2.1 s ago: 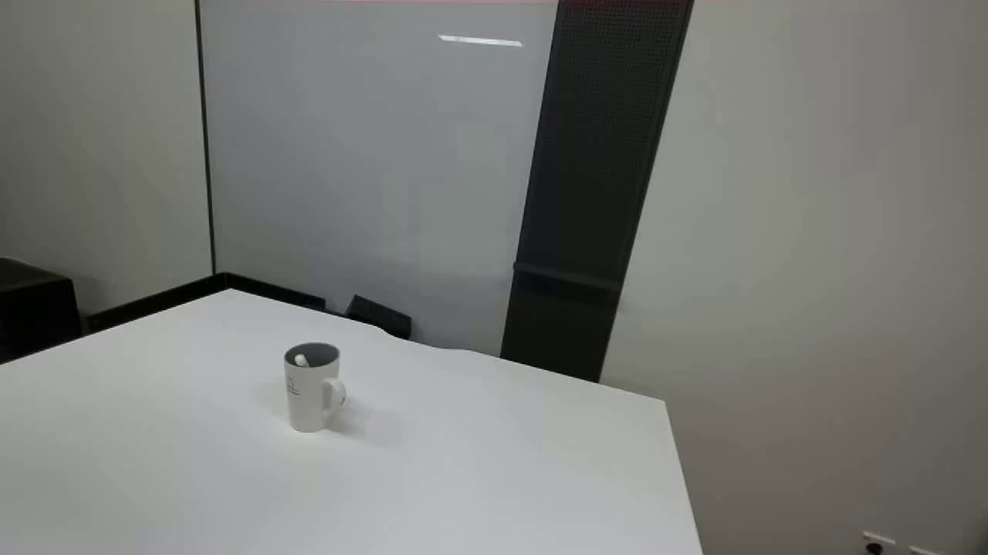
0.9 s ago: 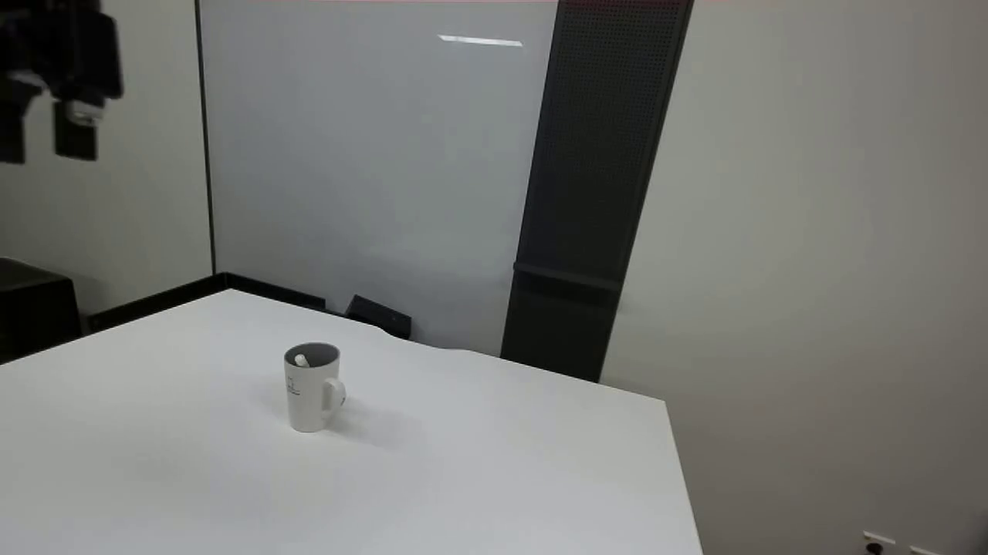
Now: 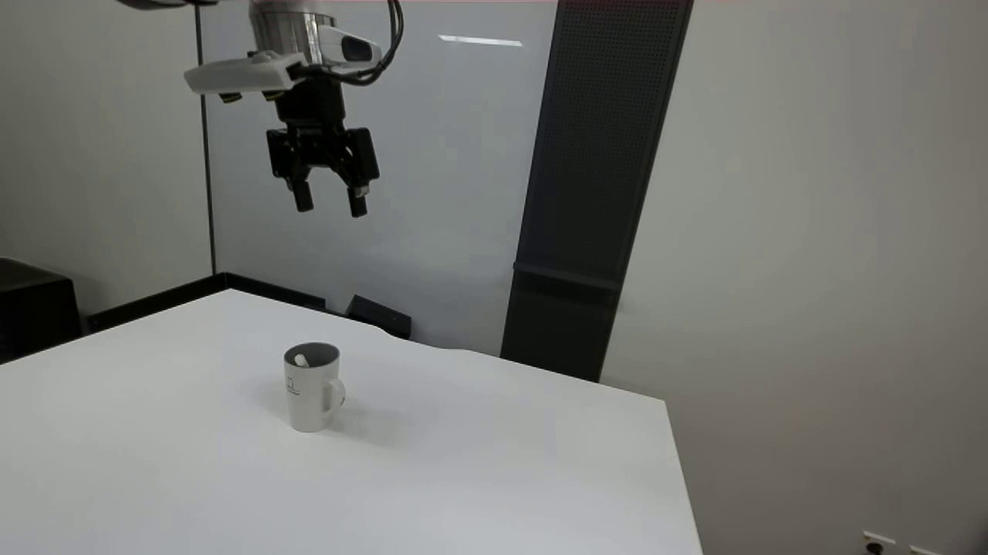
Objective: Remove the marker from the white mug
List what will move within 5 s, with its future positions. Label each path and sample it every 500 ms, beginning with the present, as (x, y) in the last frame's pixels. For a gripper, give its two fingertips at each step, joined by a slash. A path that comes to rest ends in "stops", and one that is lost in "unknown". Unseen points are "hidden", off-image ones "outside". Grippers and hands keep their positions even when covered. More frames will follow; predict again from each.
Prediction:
gripper: (359, 215)/(309, 210) (325, 240)/(275, 238) (316, 257)/(265, 255) (328, 274)/(278, 271) (329, 275)/(278, 273) (308, 304)/(253, 299) (316, 335)/(259, 330) (321, 360)/(263, 356) (324, 363)/(266, 359) (327, 359)/(270, 356) (324, 364)/(280, 363)

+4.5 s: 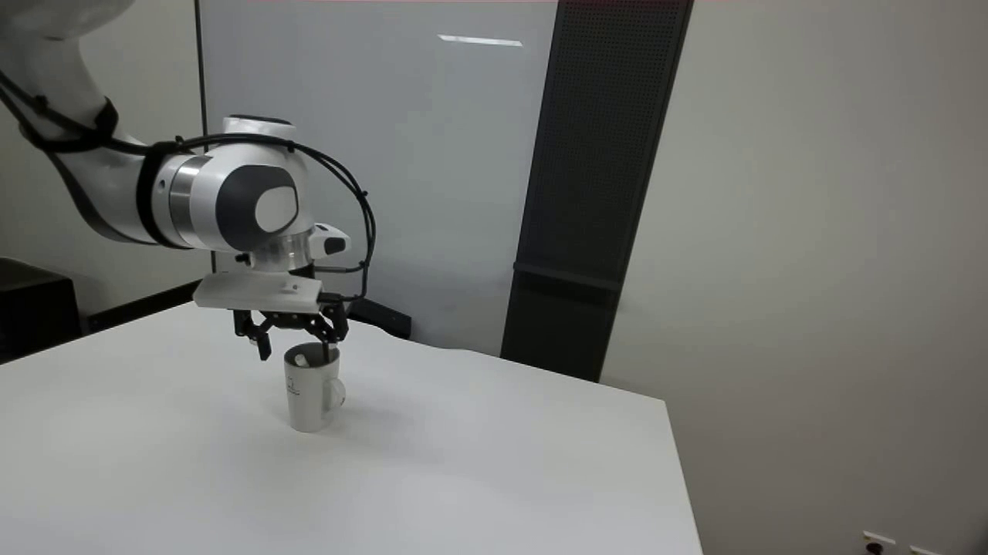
black marker with white cap: (310, 388) (312, 386) (313, 384) (315, 380) (313, 382) (313, 382) (313, 382) (314, 380) (315, 372) (308, 326) (300, 280)
gripper: (327, 359)/(270, 356) (324, 364)/(279, 363) (313, 362)/(293, 363) (312, 346)/(296, 347) (320, 335)/(285, 338) (332, 331)/(275, 336) (331, 341)/(277, 345) (320, 346)/(291, 349) (318, 338)/(302, 339) (325, 276)/(310, 276) (310, 234)/(294, 235)

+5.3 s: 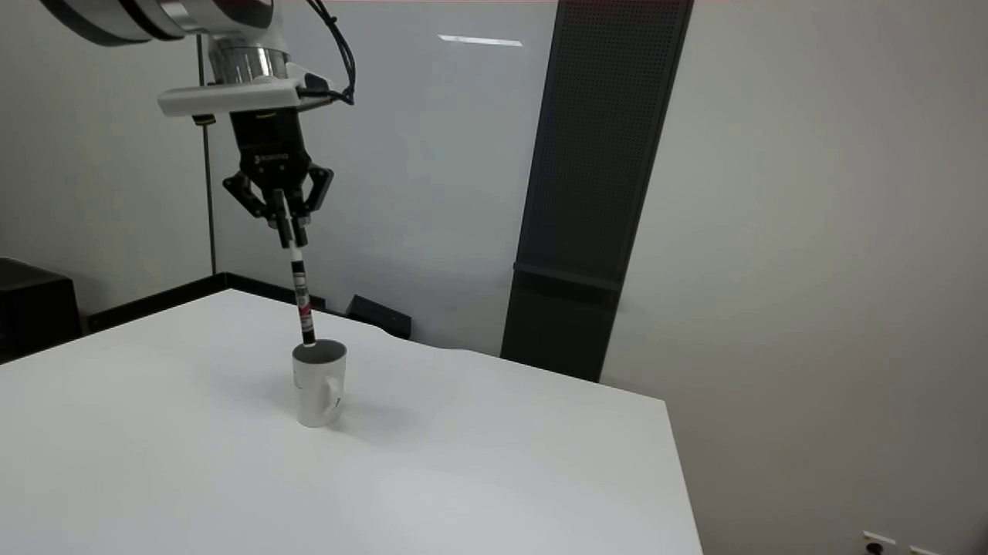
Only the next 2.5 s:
black marker with white cap: (301, 290) (299, 355) (295, 449) (281, 504) (296, 529) (306, 546)
gripper: (306, 244)/(288, 246) (306, 307)/(287, 310) (312, 399)/(292, 400) (302, 459)/(283, 457) (317, 473)/(291, 470) (350, 404)/(300, 402)

